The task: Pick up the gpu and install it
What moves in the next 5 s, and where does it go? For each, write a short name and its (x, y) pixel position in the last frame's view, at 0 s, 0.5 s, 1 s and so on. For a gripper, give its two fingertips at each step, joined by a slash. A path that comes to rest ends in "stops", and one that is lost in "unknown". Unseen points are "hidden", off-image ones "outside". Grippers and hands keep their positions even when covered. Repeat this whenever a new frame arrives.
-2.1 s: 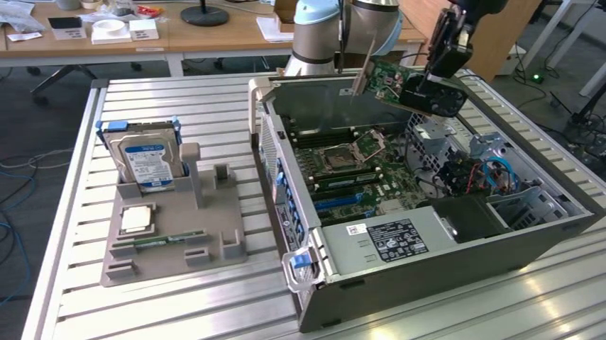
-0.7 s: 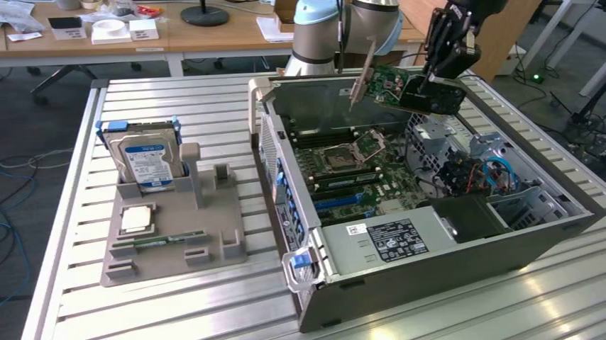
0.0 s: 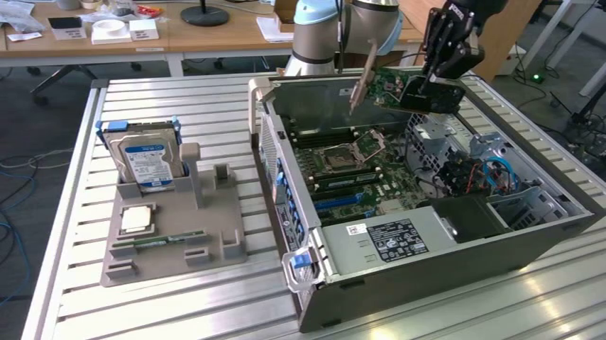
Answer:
graphics card: (408, 91) (408, 91) (408, 92) (409, 92) (409, 93) (410, 94) (411, 94) (410, 96) (409, 97) (407, 100) (404, 106)
gripper: (422, 87)/(425, 93) (422, 87)/(425, 94) (421, 88)/(426, 94) (421, 88)/(426, 94) (420, 88)/(426, 95) (420, 89)/(427, 95) (420, 89)/(427, 95) (420, 89)/(427, 95) (420, 90)/(426, 97) (417, 95)/(424, 101) (414, 100)/(420, 106)

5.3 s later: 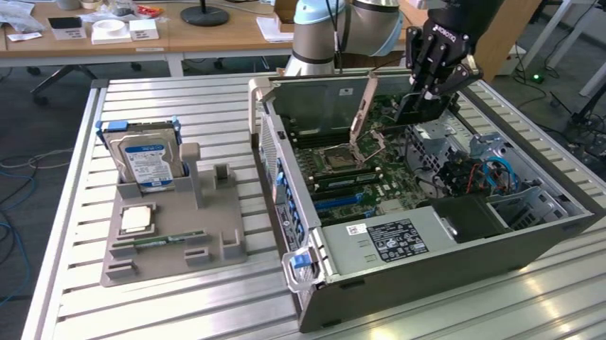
graphics card: (401, 109) (399, 111) (397, 114) (395, 116) (393, 119) (392, 120) (391, 121) (389, 124) (387, 127) (385, 130) (382, 132)
gripper: (412, 102)/(418, 109) (411, 104)/(417, 110) (410, 105)/(416, 112) (406, 110)/(412, 117) (403, 113)/(409, 120) (403, 113)/(409, 120) (402, 115)/(408, 121) (400, 119)/(406, 126) (398, 123)/(404, 130) (397, 124)/(403, 131) (393, 126)/(399, 132)

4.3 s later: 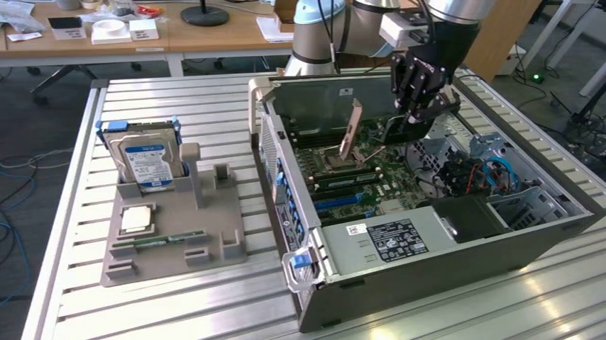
graphics card: (386, 129) (383, 131) (380, 134) (377, 136) (376, 137) (376, 139) (373, 143) (371, 145) (368, 147) stops
gripper: (398, 124)/(403, 130) (395, 125)/(401, 132) (391, 127)/(396, 134) (388, 129)/(394, 136) (388, 130)/(393, 137) (387, 133)/(392, 140) (384, 137)/(390, 143) (382, 140)/(387, 146) (380, 142)/(385, 149) stops

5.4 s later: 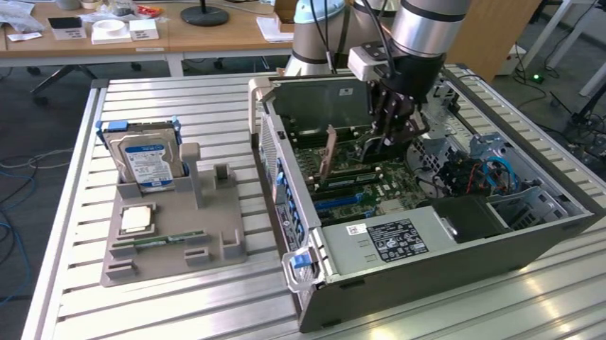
graphics card: (364, 150) (364, 150) (363, 151) (363, 151) (362, 151) (361, 152) (360, 153) (359, 157) (358, 159) stops
gripper: (376, 144)/(381, 151) (376, 144)/(381, 151) (375, 145)/(380, 152) (375, 146)/(380, 153) (375, 146)/(380, 153) (373, 146)/(378, 153) (372, 148)/(377, 154) (372, 151)/(377, 158) (371, 153)/(376, 160) (369, 154)/(373, 160) (367, 156)/(372, 163)

